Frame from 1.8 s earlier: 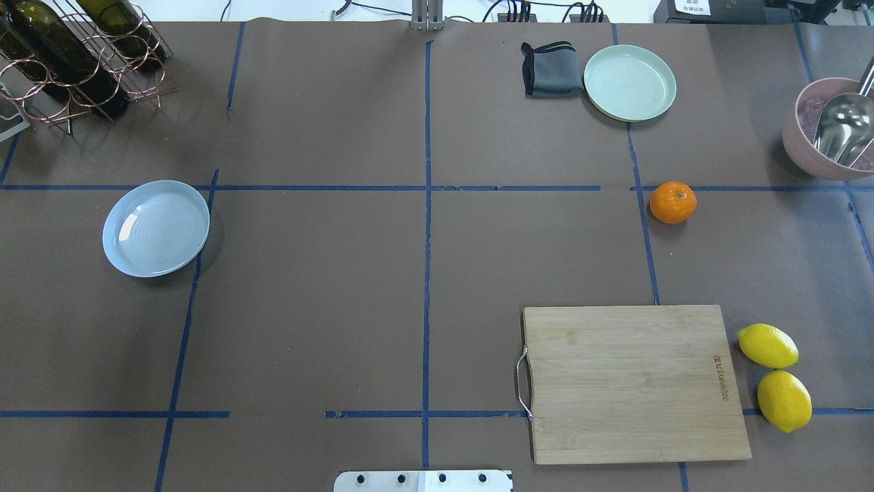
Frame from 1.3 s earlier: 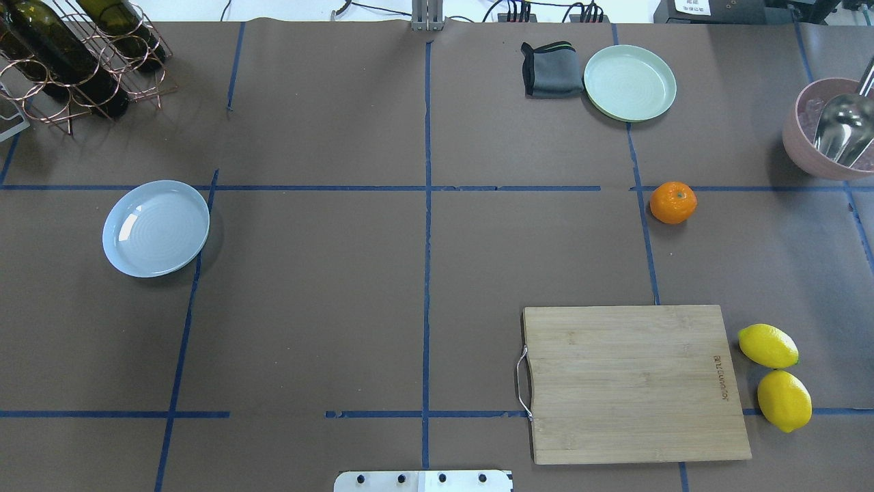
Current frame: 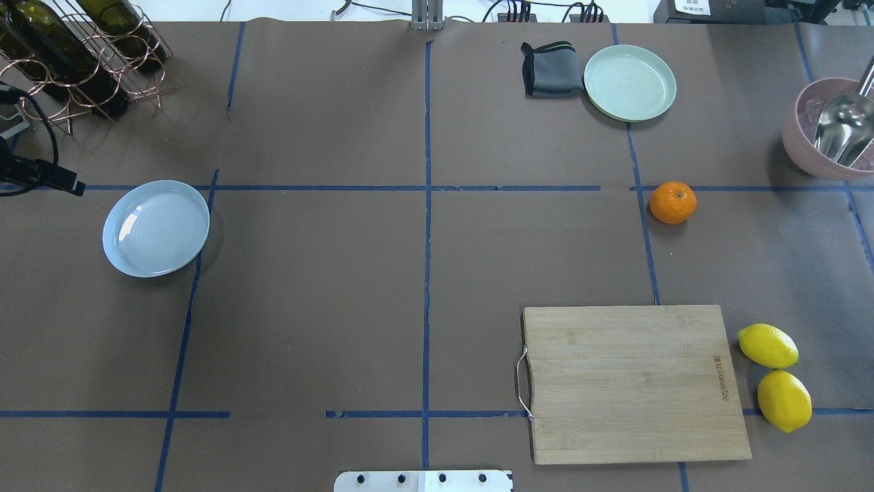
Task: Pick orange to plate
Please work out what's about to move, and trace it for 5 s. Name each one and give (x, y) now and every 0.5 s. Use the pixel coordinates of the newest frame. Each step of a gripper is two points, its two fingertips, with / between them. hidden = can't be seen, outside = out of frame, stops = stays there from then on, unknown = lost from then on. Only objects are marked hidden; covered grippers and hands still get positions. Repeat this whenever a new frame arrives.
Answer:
light blue plate: (156, 228) (156, 228) (156, 228) (157, 229) (160, 231) (146, 202) (207, 169) (316, 150) (371, 175) (423, 202) (424, 208)
robot's left gripper: (51, 192)/(97, 197) (79, 208)/(119, 212) (91, 216)/(125, 219) (99, 223)/(129, 225) (110, 225)/(120, 226) (93, 200)/(95, 200) (122, 140)/(123, 140) (278, 172)/(279, 172) (365, 212)/(366, 212) (375, 223)/(377, 222) (335, 208)/(367, 196)
robot's right gripper: outside outside outside outside outside outside outside (872, 135)/outside (864, 133)/outside (840, 133)/outside (801, 139)/(852, 145)

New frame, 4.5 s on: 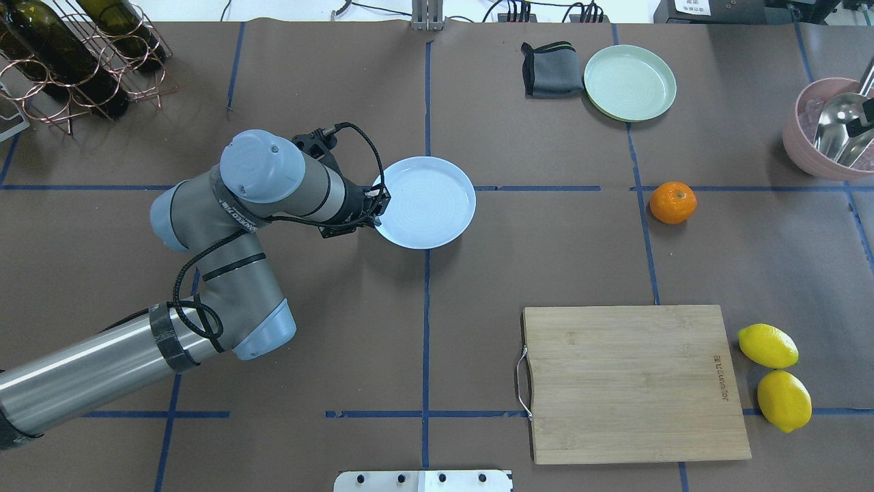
orange: (672, 202) (672, 202) (672, 202) (672, 202) (672, 202) (672, 202) (671, 202) (669, 201) (652, 186) (604, 169) (520, 190)
robot's left gripper: (375, 223)/(377, 222) (335, 208)/(367, 196) (283, 178)/(328, 165) (260, 163)/(305, 152) (256, 161)/(301, 151) (255, 162)/(300, 151) (253, 160)/(298, 149) (237, 151)/(283, 140) (181, 124)/(229, 123) (75, 106)/(127, 118) (18, 108)/(74, 118)
robot's right gripper: (840, 133)/outside (801, 139)/(852, 145) (723, 160)/(776, 164) (679, 187)/(730, 187) (661, 196)/(711, 193) (653, 198)/(702, 195) (650, 199)/(699, 196) (651, 201)/(693, 198) (637, 184)/(677, 182) (584, 161)/(625, 167) (502, 179)/(542, 188)

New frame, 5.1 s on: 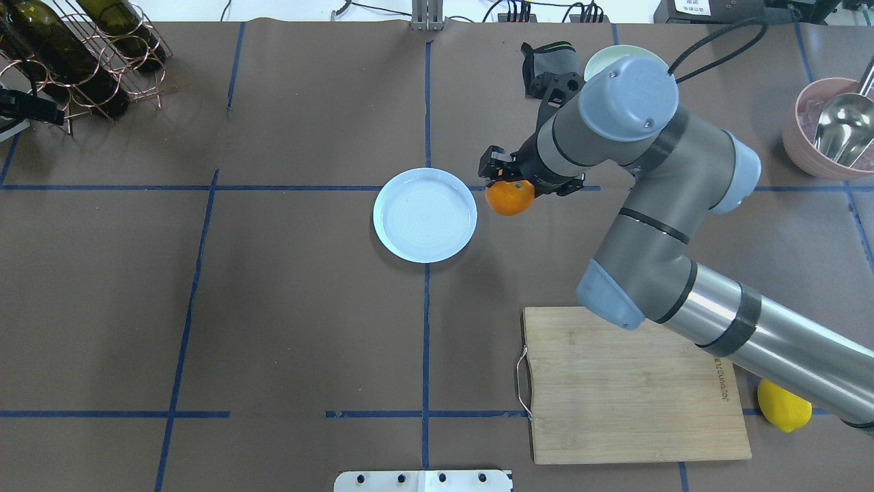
orange: (509, 193) (458, 203) (434, 209) (424, 208) stops
robot's left gripper: (9, 107)/(66, 117) outside outside outside outside outside outside outside stops
robot's right gripper: (494, 181)/(535, 191) (438, 195)/(477, 202) (415, 200)/(454, 205) (401, 189)/(450, 193) (472, 153)/(525, 156) (610, 133)/(665, 128) (773, 129)/(825, 121) outside outside outside outside

